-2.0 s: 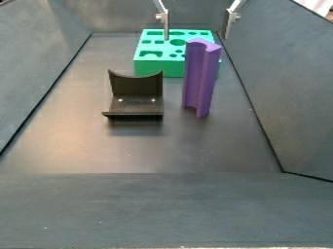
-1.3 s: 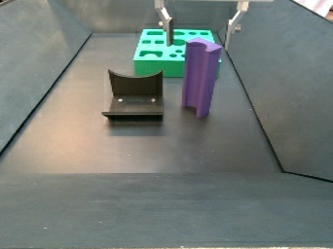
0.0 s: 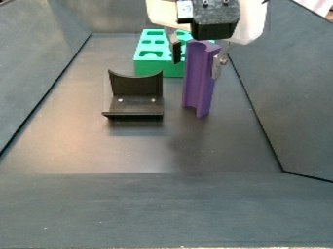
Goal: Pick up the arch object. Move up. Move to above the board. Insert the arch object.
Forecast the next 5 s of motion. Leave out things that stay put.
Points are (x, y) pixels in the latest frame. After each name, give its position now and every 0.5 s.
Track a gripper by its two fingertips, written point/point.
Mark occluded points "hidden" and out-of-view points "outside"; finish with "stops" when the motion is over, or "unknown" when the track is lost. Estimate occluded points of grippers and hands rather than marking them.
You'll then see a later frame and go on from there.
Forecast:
purple arch block: (201, 77) (201, 77) (207, 78) (207, 79) (207, 76) (210, 76) (208, 70) (214, 50) (234, 28) (251, 1) (230, 0)
gripper: (178, 64)/(212, 76) (184, 69)/(216, 82) (197, 69)/(228, 83) (198, 68)/(215, 78) (200, 68)/(213, 74) (203, 68)/(216, 75) (201, 62)/(214, 68) (208, 42)/(223, 48) (229, 16)/(247, 21) outside outside

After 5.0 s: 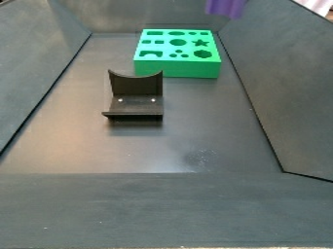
purple arch block: (230, 0) hidden hidden hidden hidden (169, 2) (153, 11) (147, 22) (148, 24) (147, 24) (150, 25)
gripper: outside outside outside outside outside outside outside (136, 14)/(151, 15) (143, 18)/(158, 18) (141, 18)/(155, 18) (140, 18)/(155, 18)

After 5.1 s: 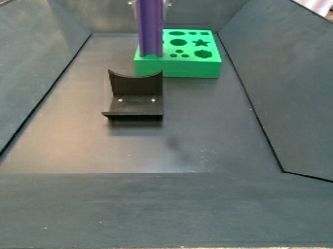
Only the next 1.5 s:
purple arch block: (150, 25) (151, 31) (151, 38) (152, 43)
gripper: (142, 18)/(157, 18) (144, 17)/(159, 18) (145, 28)/(159, 29) (145, 37)/(158, 38)

